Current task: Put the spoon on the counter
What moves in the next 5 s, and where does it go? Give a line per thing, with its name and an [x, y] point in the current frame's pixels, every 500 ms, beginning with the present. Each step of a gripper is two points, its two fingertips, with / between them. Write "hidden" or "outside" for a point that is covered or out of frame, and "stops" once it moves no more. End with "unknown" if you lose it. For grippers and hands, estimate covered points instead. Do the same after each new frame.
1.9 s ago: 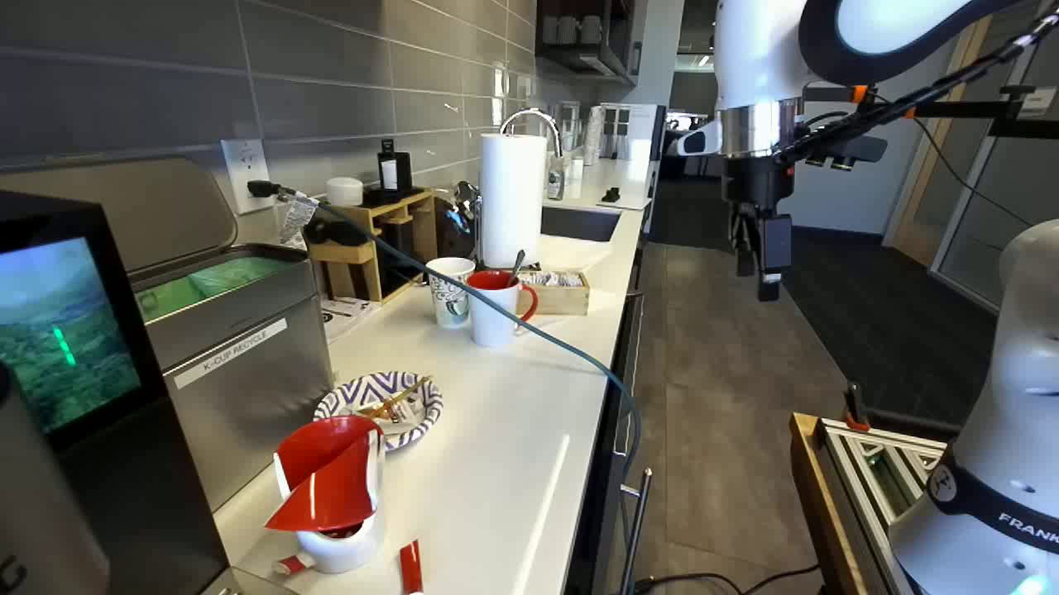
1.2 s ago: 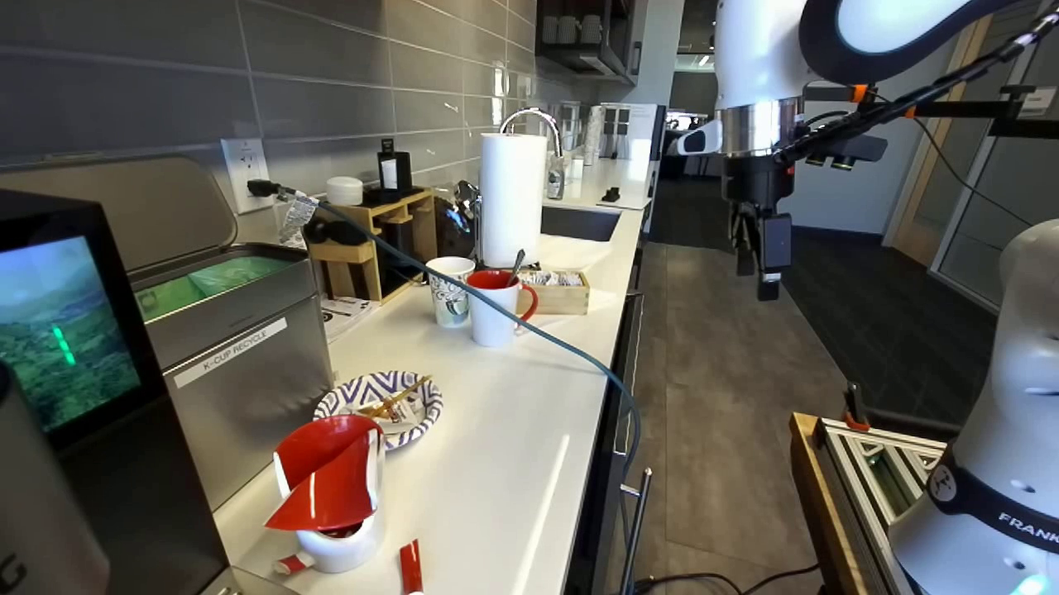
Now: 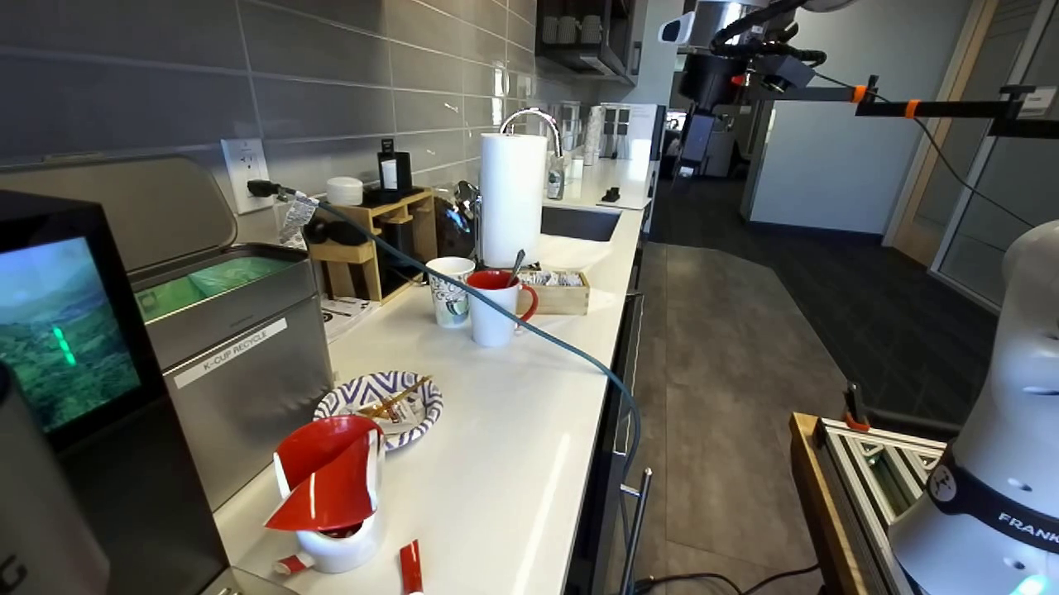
metal spoon: [505, 293] [505, 293] [505, 293] [505, 293] [505, 293] [505, 293] [505, 293] [505, 293] [506, 293] [505, 290] [508, 269]
gripper: [679, 177]/[679, 193] [680, 185]/[671, 199] [627, 229]/[594, 238] [575, 238]/[541, 246] [567, 238]/[534, 245] [559, 252]/[523, 256] [539, 258]/[505, 260] [531, 256]/[505, 256] [531, 263]/[515, 263] [520, 257]/[518, 257] [518, 236]/[516, 236]

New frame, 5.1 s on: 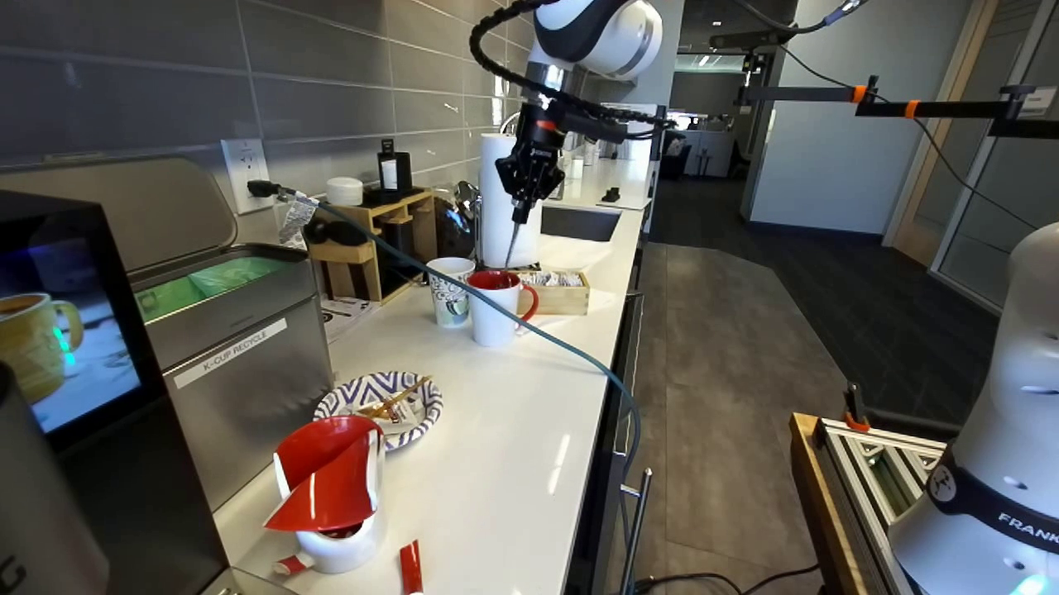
metal spoon: [510, 261] [516, 219] [539, 222] [568, 271] [579, 326] [576, 364] [559, 388] [515, 424] [482, 438] [468, 450] [458, 464]
gripper: [521, 222]/[520, 222] [533, 173]/[532, 173] [551, 153]/[550, 153] [580, 211]/[579, 210] [578, 260]/[578, 260] [581, 294]/[581, 293] [567, 313]/[566, 313] [532, 352]/[531, 352] [499, 366]/[498, 365] [497, 376]/[495, 375] [509, 393]/[490, 387]

